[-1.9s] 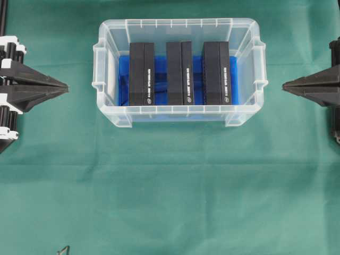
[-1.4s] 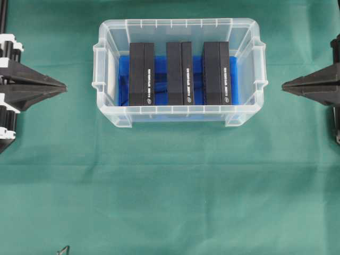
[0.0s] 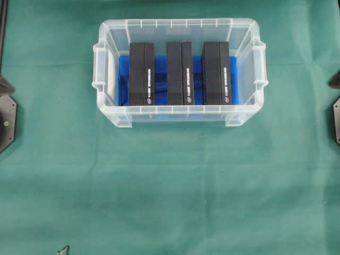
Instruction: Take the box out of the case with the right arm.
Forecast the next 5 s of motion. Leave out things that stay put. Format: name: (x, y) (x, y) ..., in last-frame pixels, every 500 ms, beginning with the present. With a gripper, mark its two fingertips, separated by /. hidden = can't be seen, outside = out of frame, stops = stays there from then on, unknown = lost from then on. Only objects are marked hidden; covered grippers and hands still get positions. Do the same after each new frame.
robot's left gripper: (10, 97)/(10, 101) outside outside outside stops
robot's right gripper: (329, 88)/(329, 86) outside outside outside outside outside (334, 49)/outside (328, 49)/outside (327, 49)/outside (280, 46)/(324, 45) (202, 50)/(245, 48)

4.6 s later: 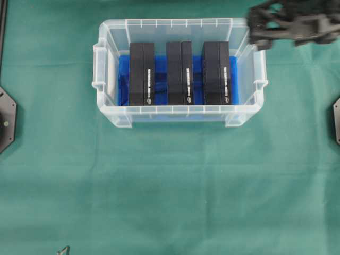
robot's right gripper: (263, 45)/(307, 44) (187, 50)/(230, 48) (160, 52)/(202, 50) (160, 53)/(202, 51) (160, 53)/(202, 51) (160, 53)/(202, 51) (160, 53)/(201, 51) (159, 62)/(198, 59) (163, 71)/(200, 68) (161, 80)/(197, 78) (165, 81)/(192, 81)

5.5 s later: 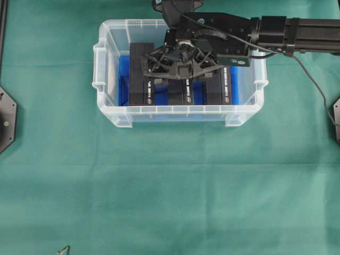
black rectangular box: (180, 74) (181, 71) (178, 57) (181, 49) (182, 48) (182, 50) (182, 51) (182, 52) (182, 70) (182, 113) (184, 144)
robot's right gripper: (168, 81)/(193, 81) (168, 75)/(195, 74) (164, 50)/(195, 48) (167, 40)/(200, 39) (167, 41)/(200, 40) (167, 43)/(199, 43) (166, 45)/(199, 44) (166, 46)/(199, 45) (166, 47)/(199, 46) (164, 93)/(198, 93) (171, 155)/(205, 156)

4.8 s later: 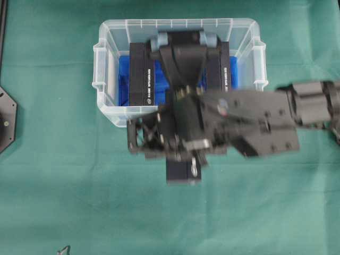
black rectangular box: (183, 138) (186, 152) (187, 161) (179, 171) (181, 174) (181, 175) (181, 176) stops
robot's right gripper: (167, 131)/(201, 132) (172, 161)/(207, 162) (171, 159)/(206, 160) (165, 166)/(197, 167) (170, 172)/(198, 173) (170, 174)/(197, 175) (167, 174)/(198, 176) (164, 174)/(200, 176) (163, 173)/(200, 175) (166, 163)/(207, 166) (201, 161)/(244, 164)

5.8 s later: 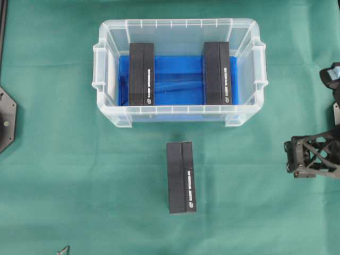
robot's right gripper: (293, 154)/(336, 157) (288, 117)/(331, 118) (295, 65)/(336, 65) (295, 58)/(336, 59) (295, 58)/(336, 59) (282, 60)/(322, 62) (223, 58)/(262, 58) (151, 56)/(190, 54) (119, 62)/(158, 60) stops

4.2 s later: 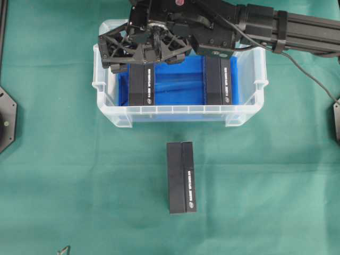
robot's right gripper: (121, 63)/(159, 61) (121, 63)/(160, 61) (121, 63)/(160, 61) (121, 63)/(160, 61) (121, 66)/(160, 63) (123, 71)/(159, 68) (125, 78)/(159, 75) (124, 79)/(159, 77) (129, 80)/(156, 79) (129, 80)/(156, 79) (127, 71)/(156, 70)

